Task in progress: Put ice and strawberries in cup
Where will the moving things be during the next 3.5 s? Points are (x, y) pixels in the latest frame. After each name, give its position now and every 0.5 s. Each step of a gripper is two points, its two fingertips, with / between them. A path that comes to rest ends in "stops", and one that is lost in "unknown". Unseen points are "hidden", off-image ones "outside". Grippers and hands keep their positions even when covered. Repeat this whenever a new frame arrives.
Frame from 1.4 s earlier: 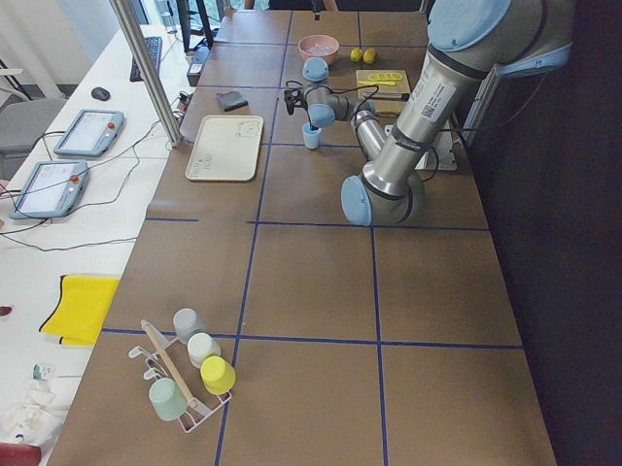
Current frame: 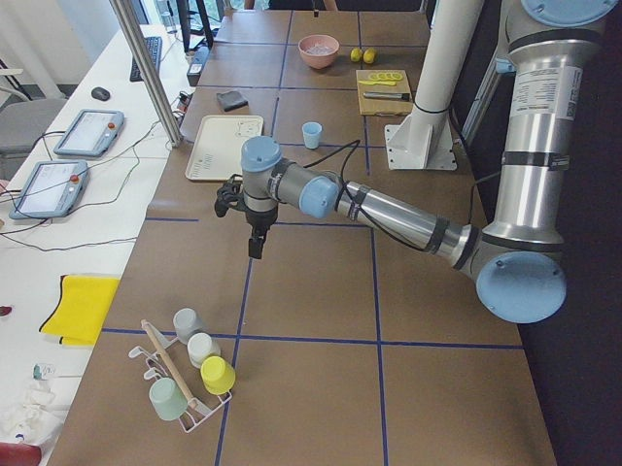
robot's left gripper: (258, 255)/(267, 229) (271, 290)/(280, 258) (290, 319)/(295, 285) (291, 330)/(294, 295) (282, 326)/(289, 292) (299, 332)/(304, 297) (303, 336)/(307, 301) (305, 333)/(308, 298)
robot's right gripper: (316, 18)/(314, 11) (315, 11)/(313, 4) (318, 8)/(315, 1) stops

